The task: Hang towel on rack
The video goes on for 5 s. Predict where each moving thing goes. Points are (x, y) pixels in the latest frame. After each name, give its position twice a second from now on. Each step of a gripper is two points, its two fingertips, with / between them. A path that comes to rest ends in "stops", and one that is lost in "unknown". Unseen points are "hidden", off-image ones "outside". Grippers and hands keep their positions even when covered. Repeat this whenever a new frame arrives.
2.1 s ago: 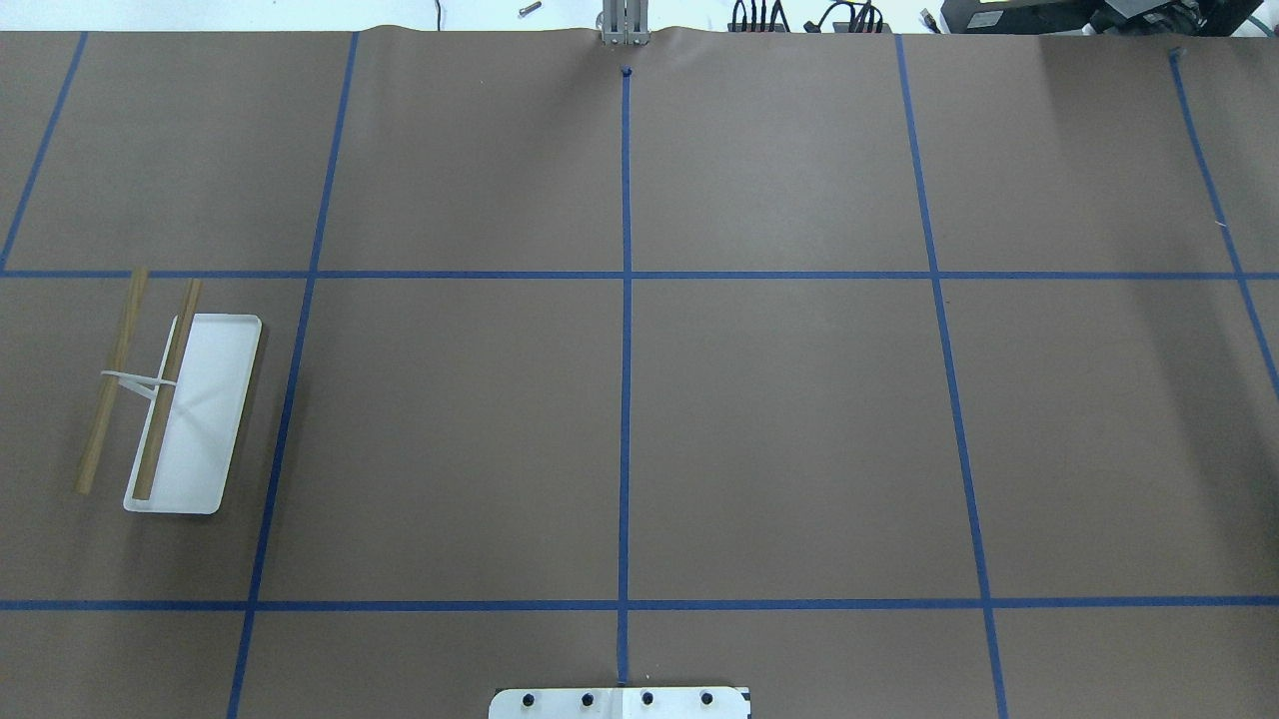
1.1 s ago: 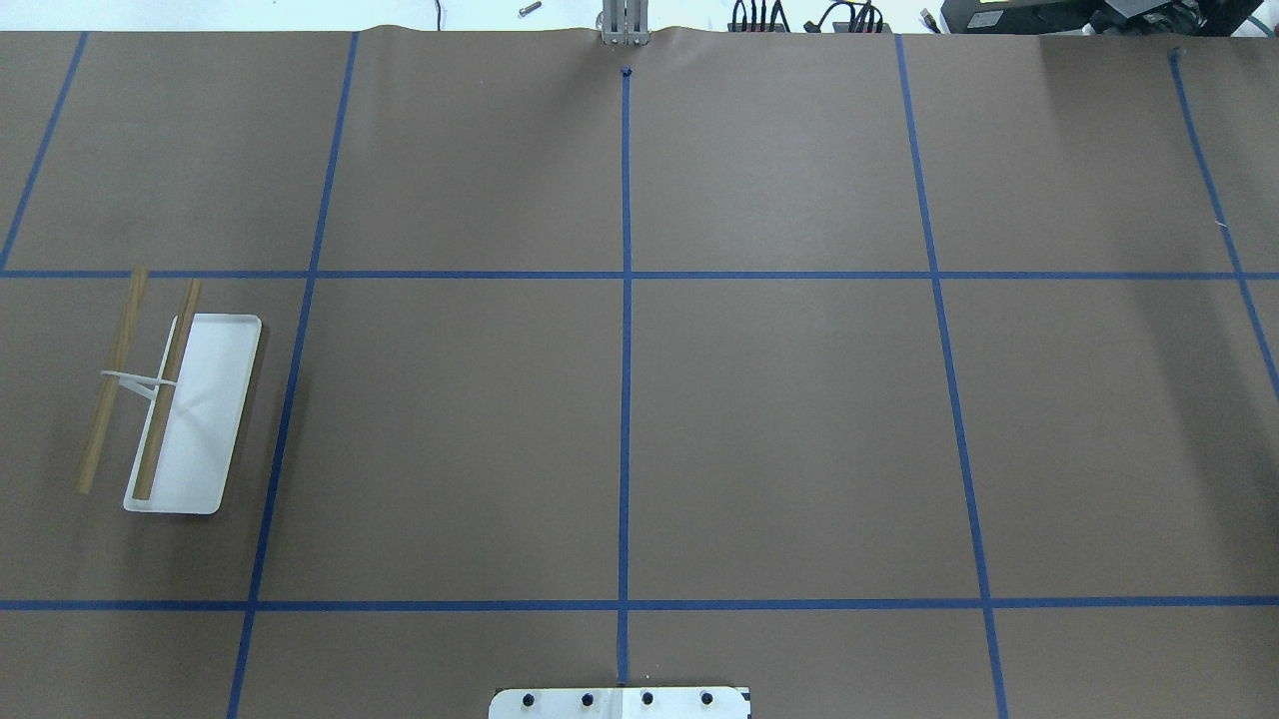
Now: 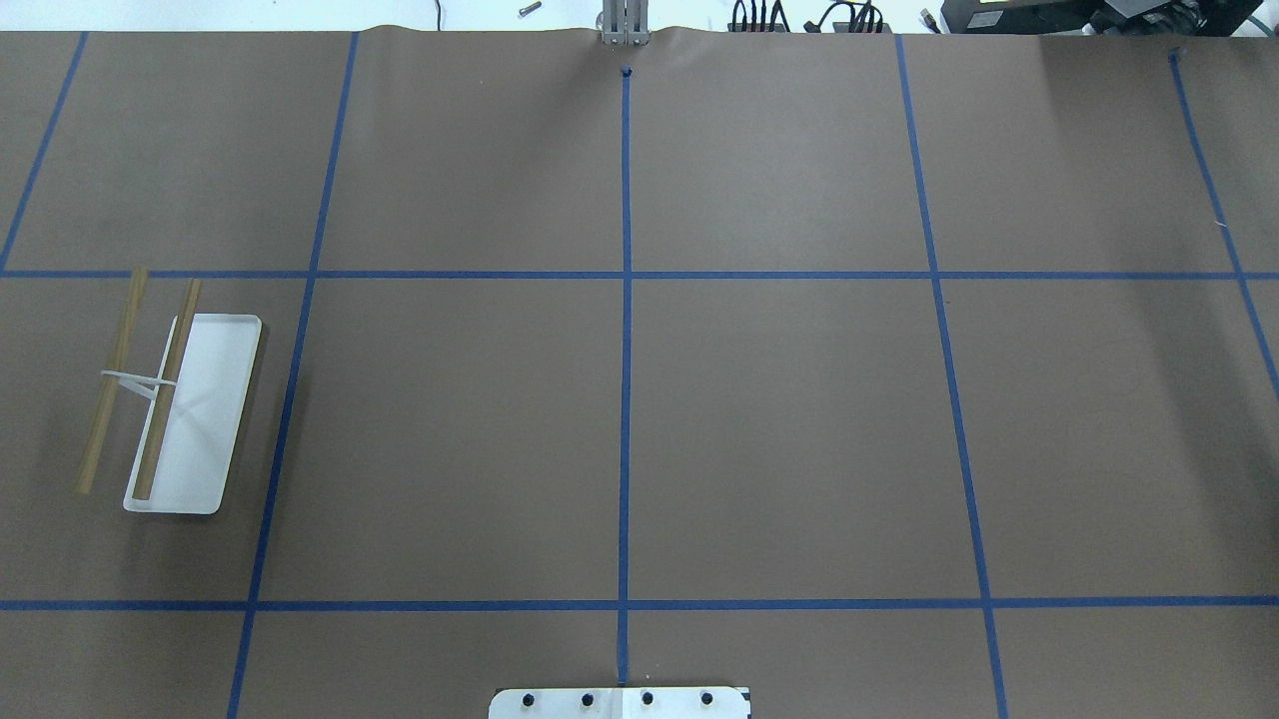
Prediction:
blue and grey towel: hidden hidden hidden hidden hidden hidden hidden hidden (1234, 160) (1118, 131) (938, 157)
robot's left gripper: outside outside outside outside outside outside outside outside outside (123, 154)/(192, 112) (367, 180)/(435, 126)
robot's right gripper: outside outside outside outside outside outside outside outside outside (1169, 103)/(1171, 104) (979, 136)/(981, 137)

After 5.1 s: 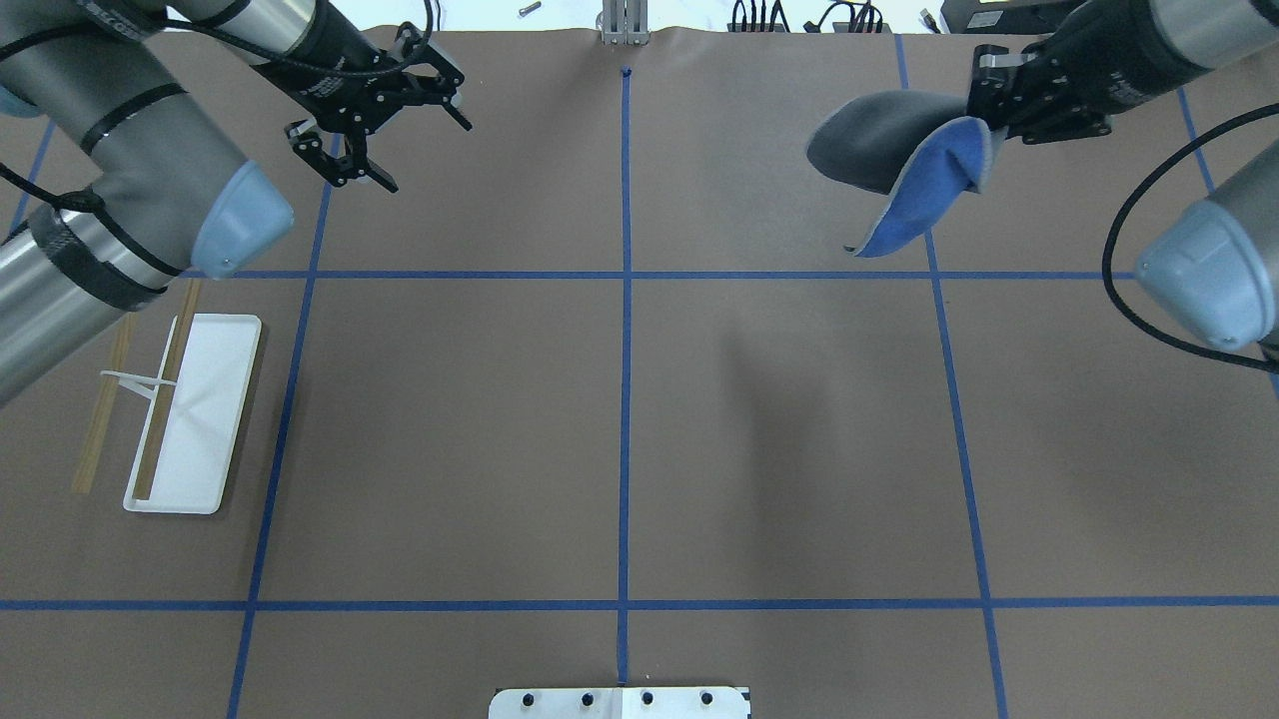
blue and grey towel: (907, 162) (804, 173) (737, 227) (704, 258) (698, 260) (700, 256) (713, 265) (704, 281) (639, 249) (519, 202) (390, 221)
robot's left gripper: (394, 183)/(462, 127) (495, 197)/(557, 130) (549, 191)/(611, 121) (573, 213)/(635, 144) (594, 236)/(655, 169) (608, 244)/(666, 179) (647, 227)/(656, 217) (647, 213)/(648, 212) (609, 157)/(610, 156) (507, 143)/(508, 142) (340, 160)/(342, 158)
robot's right gripper: (950, 144)/(951, 145) (842, 159)/(843, 159) (778, 213)/(780, 213) (737, 251)/(739, 252) (737, 247)/(739, 247) (738, 243)/(740, 244) (741, 249)/(743, 249) (738, 261)/(740, 262) (763, 287)/(813, 294) (863, 278)/(949, 274) (986, 237)/(1072, 226)

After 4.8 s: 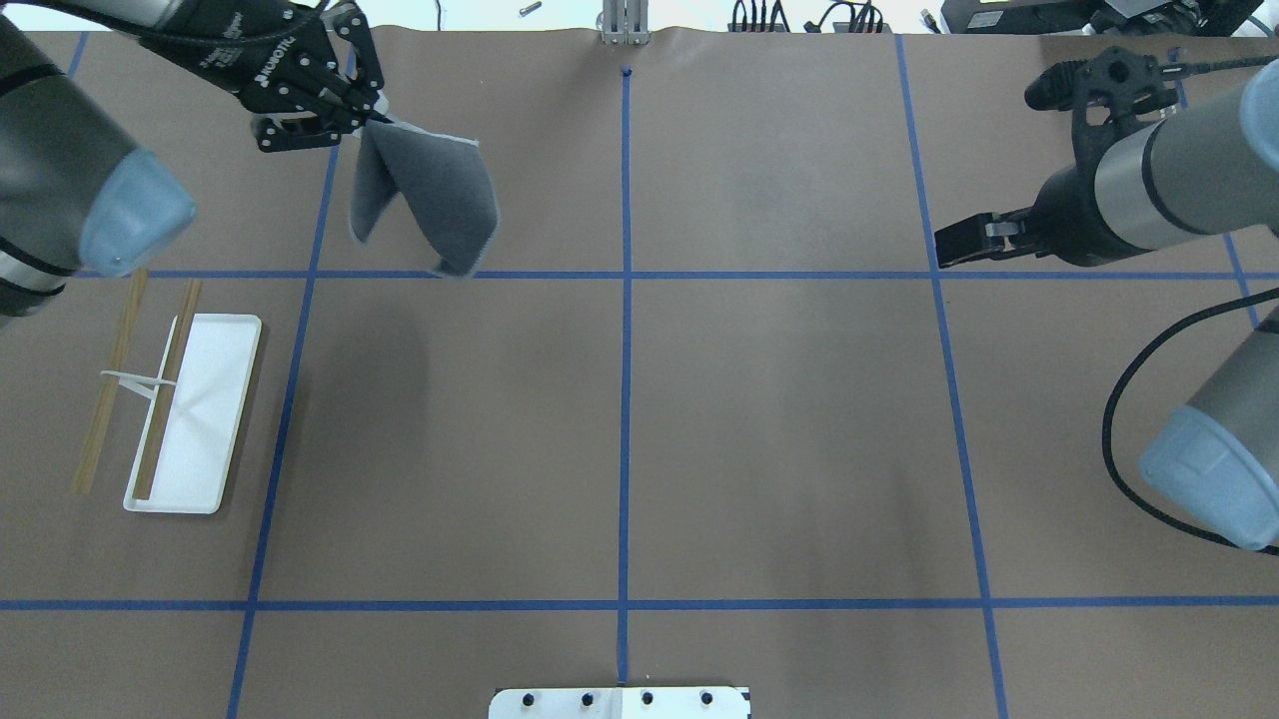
blue and grey towel: (428, 192) (329, 267) (236, 334) (178, 367) (147, 370) (137, 369) (146, 369) stops
robot's left gripper: (400, 140)/(402, 138) (283, 202)/(284, 201) (176, 280)/(177, 279) (72, 320)/(73, 320) (13, 323)/(14, 322) outside outside/(0, 288) outside outside outside outside
robot's right gripper: (939, 257)/(1027, 247) (1057, 206)/(1138, 194) (1117, 183)/(1196, 175) (1125, 178)/(1203, 172) (1125, 181)/(1202, 176) (1124, 177)/(1201, 173) (1141, 179)/(1218, 177) (1176, 197)/(1255, 196) outside outside outside

